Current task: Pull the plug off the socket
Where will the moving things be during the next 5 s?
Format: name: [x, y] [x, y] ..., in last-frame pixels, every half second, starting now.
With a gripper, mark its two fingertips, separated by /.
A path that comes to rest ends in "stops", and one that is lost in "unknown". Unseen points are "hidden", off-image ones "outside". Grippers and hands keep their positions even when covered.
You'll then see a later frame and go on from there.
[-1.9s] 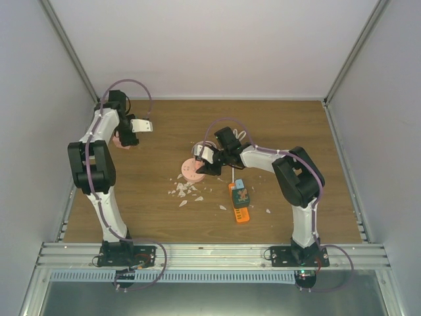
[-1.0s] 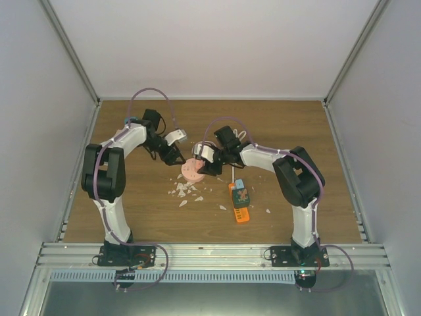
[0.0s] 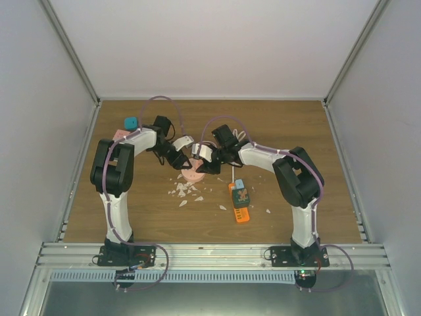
small pink plug: [199, 165] [199, 165] [199, 165] [199, 165] [199, 165] [199, 165] [199, 165] [198, 163] [196, 154] [202, 147] [210, 131]
robot's left gripper: [186, 160]/[191, 168] [185, 160]/[191, 168] [185, 160]/[191, 168] [186, 159]/[191, 167] [187, 158]/[192, 167] [186, 158]/[191, 167] [187, 159]/[192, 167] [187, 158]/[192, 166] [179, 151]/[184, 160] [173, 143]/[180, 152] [176, 126]/[183, 141]
robot's right gripper: [197, 171]/[198, 162] [197, 171]/[198, 162] [197, 170]/[198, 161] [197, 170]/[198, 161] [197, 169]/[199, 161] [197, 169]/[199, 161] [197, 171]/[198, 162] [196, 169]/[198, 161] [192, 162]/[194, 154] [200, 152]/[202, 144] [208, 133]/[211, 127]

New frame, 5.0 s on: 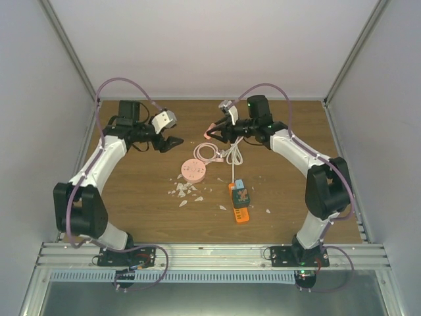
small pink plug: [210, 131] [209, 129] [208, 128] [207, 128] [200, 131] [162, 135] [148, 146] [146, 149] hidden hidden [138, 148]
round pink socket: [193, 171] [193, 171] [193, 171] [193, 171] [193, 171] [193, 171] [193, 171] [193, 171] [193, 171] [194, 169] [199, 154]
robot's left gripper: [176, 126]/[183, 141] [196, 126]/[203, 143] [205, 124]/[211, 137] [205, 125]/[208, 132] [198, 130]/[201, 136] [157, 134]/[162, 138] [144, 149]/[148, 151] [142, 151]/[147, 153] [137, 150]/[149, 154] [130, 136]/[149, 145] [128, 127]/[147, 136]
robot's right gripper: [208, 133]/[211, 127] [206, 128]/[209, 124] [205, 129]/[208, 125] [206, 127]/[209, 124] [205, 129]/[211, 121] [208, 137]/[215, 122] [211, 146]/[217, 130] [213, 148]/[219, 136] [211, 147]/[217, 137] [211, 145]/[215, 137] [224, 138]/[229, 131]

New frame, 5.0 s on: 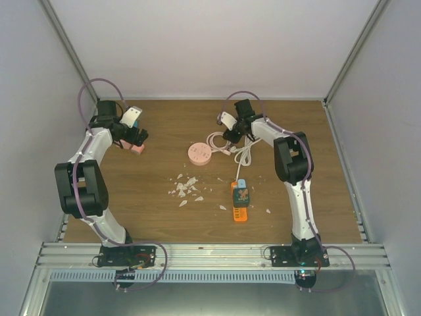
round pink socket: [199, 153] [222, 131] [252, 128] [274, 129] [279, 130] stops
orange power strip: [239, 201] [240, 201] [240, 200] [240, 199] [240, 199] [240, 199] [240, 199] [237, 197] [229, 190] [217, 181] [211, 180]
dark green cube plug: [241, 197] [241, 196] [242, 196] [243, 196] [243, 196] [243, 196] [243, 196] [240, 193] [231, 186] [217, 175] [211, 174]
light blue plug: [241, 184] [244, 184] [248, 184] [251, 185] [251, 185] [251, 185] [251, 185] [248, 184] [242, 183] [230, 176] [224, 176]
robot's left gripper: [128, 126]/[147, 136] [131, 126]/[149, 136] [142, 124]/[158, 137] [154, 125]/[169, 140] [159, 126]/[172, 142] [163, 119]/[176, 137] [164, 124]/[176, 141] [164, 124]/[176, 142] [163, 123]/[176, 141] [164, 118]/[177, 135] [184, 149]/[188, 169]
robot's right gripper: [225, 138]/[230, 130] [253, 136]/[258, 129] [281, 142]/[287, 135] [301, 149]/[308, 141] [297, 152]/[306, 134] [270, 170]/[265, 146] [256, 193]/[241, 173] [251, 198]/[238, 184] [243, 193]/[237, 182] [229, 184]/[228, 173] [222, 188]/[222, 171]

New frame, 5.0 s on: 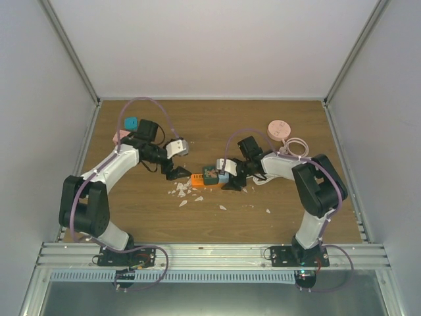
dark green cube plug: [210, 174] [210, 174] [210, 174] [210, 174] [210, 174] [210, 174] [207, 174] [203, 174] [191, 164] [162, 153] [127, 157]
robot's left gripper: [187, 154]/[190, 174] [200, 165]/[201, 186] [205, 167]/[207, 186] [206, 167]/[207, 185] [209, 168]/[210, 184] [209, 169]/[209, 182] [206, 168]/[207, 181] [205, 168]/[205, 182] [189, 156]/[191, 168] [159, 145]/[165, 157] [121, 151]/[128, 163]
robot's right gripper: [222, 188]/[222, 172] [224, 184]/[223, 169] [222, 181]/[221, 172] [218, 182]/[218, 174] [221, 183]/[221, 174] [219, 182]/[220, 176] [217, 182]/[217, 176] [216, 181]/[216, 175] [216, 181]/[216, 175] [217, 184]/[218, 173] [217, 186]/[218, 171]

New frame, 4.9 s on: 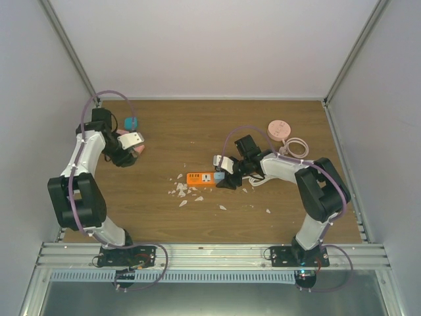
orange power strip: [207, 180] [207, 180] [207, 180] [207, 180] [207, 180] [207, 180] [207, 180] [207, 180] [206, 180] [198, 181] [192, 183]
dark green cube plug: [128, 157] [115, 158] [116, 159] [121, 159] [122, 159] [122, 159] hidden [122, 159] stops
light blue plug: [219, 177] [219, 177] [219, 177] [219, 177] [219, 177] [219, 177] [219, 177] [219, 177] [219, 177] [210, 179] [204, 182]
robot's left gripper: [124, 150]/[131, 161] [112, 151]/[119, 162] [113, 154]/[119, 165] [116, 151]/[122, 164] [131, 146]/[138, 160] [180, 144]/[182, 160] [215, 163]/[213, 179] [221, 169]/[220, 182] [218, 176]/[218, 182] [208, 178]/[207, 184] [203, 181]/[202, 187]
robot's right gripper: [217, 186]/[218, 171] [217, 187]/[218, 170] [217, 187]/[219, 170] [218, 187]/[219, 169] [219, 187]/[220, 169] [229, 188]/[230, 170] [231, 187]/[233, 170] [229, 188]/[232, 171] [225, 185]/[229, 168] [221, 184]/[225, 167] [211, 191]/[214, 174]

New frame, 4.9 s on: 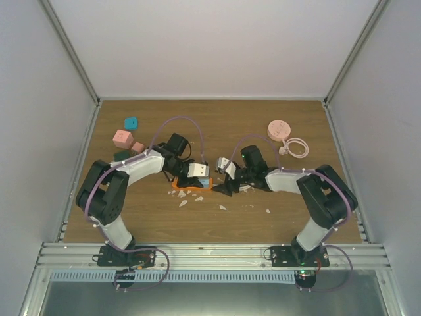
light blue plug: [204, 181] [202, 185] [202, 186] [201, 185] [199, 184] [184, 178] [155, 171] [127, 175] [117, 180] hidden [121, 181]
robot's left gripper: [203, 180]/[202, 186] [201, 184]/[200, 190] [202, 184]/[201, 191] [202, 184]/[201, 190] [201, 183]/[200, 189] [185, 177]/[184, 183] [154, 168]/[155, 175] [123, 174]/[123, 180] [114, 177]/[115, 182] [118, 175]/[120, 188] [124, 166]/[129, 184]
robot's right gripper: [212, 189]/[216, 172] [206, 195]/[209, 177] [205, 196]/[207, 181] [205, 194]/[206, 184] [205, 195]/[206, 184] [205, 195]/[206, 184] [206, 198]/[208, 182] [206, 197]/[208, 179] [206, 196]/[208, 178] [207, 193]/[208, 174] [216, 189]/[217, 170]

